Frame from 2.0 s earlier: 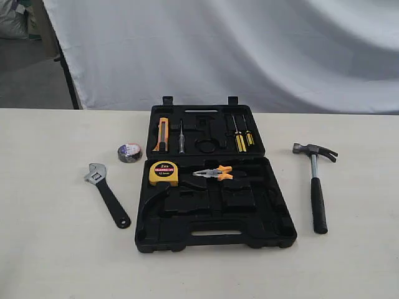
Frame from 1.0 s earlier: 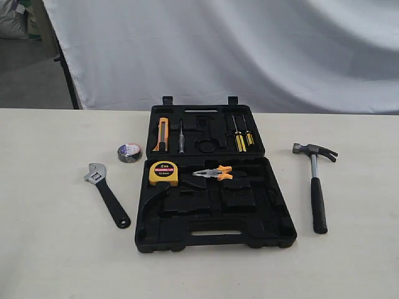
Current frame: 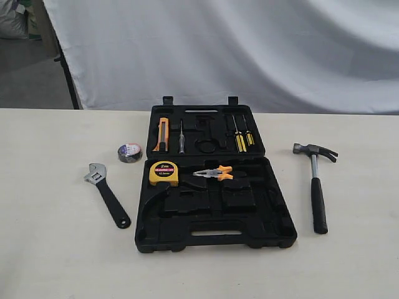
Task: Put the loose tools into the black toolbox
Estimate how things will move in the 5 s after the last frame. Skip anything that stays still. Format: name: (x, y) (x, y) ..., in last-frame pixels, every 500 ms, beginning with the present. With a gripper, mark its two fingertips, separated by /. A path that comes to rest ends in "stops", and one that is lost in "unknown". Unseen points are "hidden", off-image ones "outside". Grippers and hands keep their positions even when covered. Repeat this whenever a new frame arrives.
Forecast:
claw hammer with black handle: (317, 184) (317, 184) (317, 184) (317, 184) (317, 184) (324, 184) (330, 183) (302, 162) (254, 159) (224, 187) (203, 207)
robot's right gripper: outside outside (329, 130)/(329, 130) (318, 155)/(318, 155) (307, 156)/(330, 159) (301, 165)/(324, 166) (316, 163)/(323, 164) (283, 144)/(290, 143) (227, 145)/(233, 140) (194, 176)/(198, 168) (161, 218)/(163, 208)

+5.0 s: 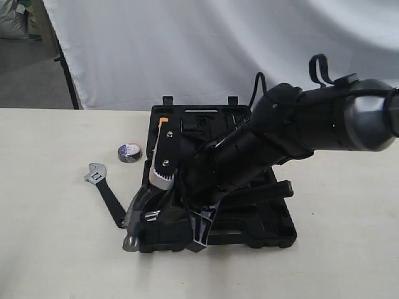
claw hammer with black handle: (203, 207) (213, 206) (211, 203) (215, 211) (215, 214) (215, 214) (215, 214) (215, 214) (214, 216) (203, 223) (203, 218)
black plastic toolbox: (213, 180) (213, 180) (213, 180) (213, 180) (213, 180) (213, 180) (213, 180) (213, 180) (212, 181) (208, 188) (208, 188)
robot's right gripper: (161, 218)/(163, 208) (181, 215)/(182, 206) (178, 214)/(179, 205) (179, 211)/(184, 191) (172, 217)/(176, 192) (170, 211)/(175, 187) (172, 194)/(172, 194) (167, 195)/(167, 195) (162, 205)/(162, 205) (151, 219)/(151, 219) (155, 182)/(155, 182)

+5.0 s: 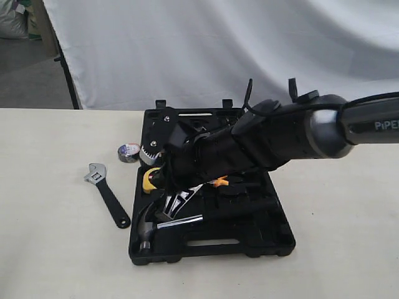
robot's right gripper: (155, 182)/(155, 182) (171, 210)/(171, 210) (176, 223)/(176, 223) (171, 192)/(171, 192) (170, 200)/(170, 200) (148, 188)/(148, 188) (73, 180)/(100, 165) (139, 148)/(162, 136) (161, 169)/(184, 157) (88, 191)/(109, 174) (87, 205)/(107, 188)

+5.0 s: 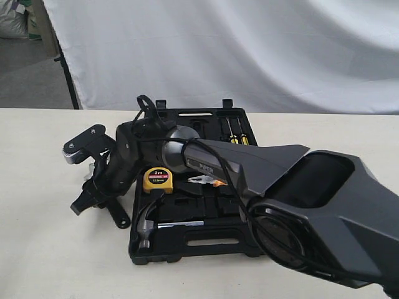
robot's right gripper: (87, 205)/(107, 188) (78, 258)/(89, 245) outside outside outside outside outside outside/(67, 295) outside/(72, 296) outside/(74, 294) outside

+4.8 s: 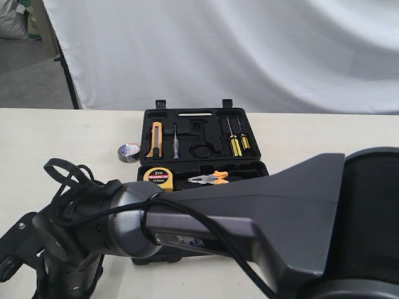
adjustable wrench with black handle: hidden (145, 298) (185, 276) (211, 254) (223, 225) (224, 207) (223, 203) (221, 204) stops
robot's right gripper: outside/(73, 294) outside (141, 247)/(161, 228) (172, 214)/(190, 200) (184, 199)/(198, 183) (176, 198)/(184, 179) (177, 201)/(183, 182) (174, 202)/(180, 183) (170, 203)/(184, 177) (186, 146)/(195, 135) (231, 202)/(231, 202)

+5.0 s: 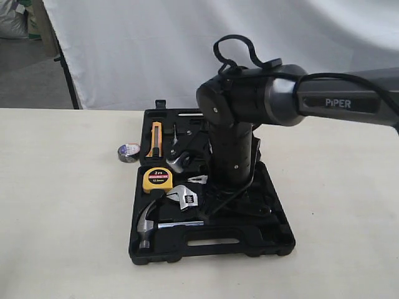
robot's right gripper: (231, 202)/(231, 202) (218, 209)/(218, 209) (226, 196)/(226, 196) (220, 182)/(221, 182) (217, 194)/(217, 194) (216, 198)/(216, 198) (216, 201)/(216, 201) (190, 189)/(190, 189) (128, 159)/(128, 159) (121, 139)/(121, 139) (129, 148)/(129, 148)

